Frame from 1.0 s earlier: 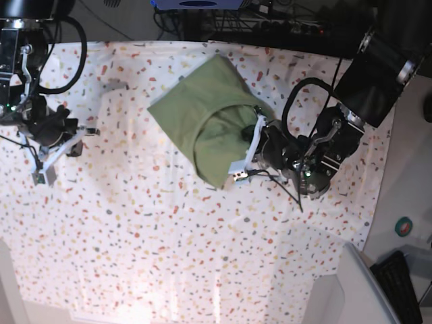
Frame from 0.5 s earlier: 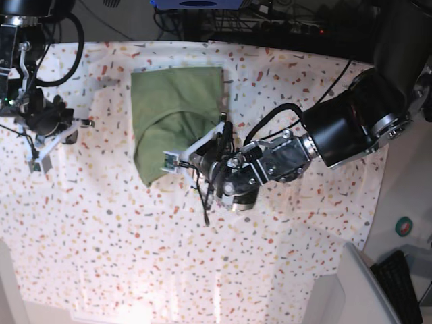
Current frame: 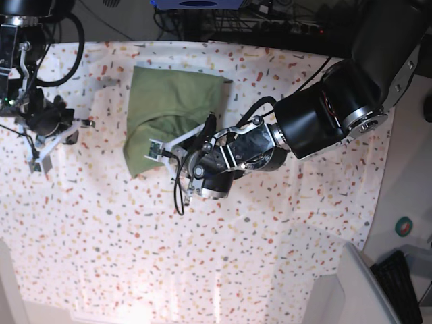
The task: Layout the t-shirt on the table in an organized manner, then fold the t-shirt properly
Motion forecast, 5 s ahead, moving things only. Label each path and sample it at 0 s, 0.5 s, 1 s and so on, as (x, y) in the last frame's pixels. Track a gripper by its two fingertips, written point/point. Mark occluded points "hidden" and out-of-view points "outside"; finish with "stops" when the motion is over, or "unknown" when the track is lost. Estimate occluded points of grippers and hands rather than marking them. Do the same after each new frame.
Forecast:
robot's left gripper: (188, 153)/(189, 150) (186, 153)/(186, 149) (173, 187)/(178, 158) (183, 157)/(183, 157) (189, 71)/(189, 71) (208, 86)/(208, 86) (213, 81)/(213, 80) (230, 91)/(230, 91) outside outside outside
robot's right gripper: (73, 145)/(72, 144) (73, 145)/(72, 145) (74, 144)/(74, 144) (103, 125)/(103, 125) (151, 97)/(150, 97) (162, 91)/(161, 91) (158, 85)/(158, 85) (109, 90)/(109, 91) outside outside outside

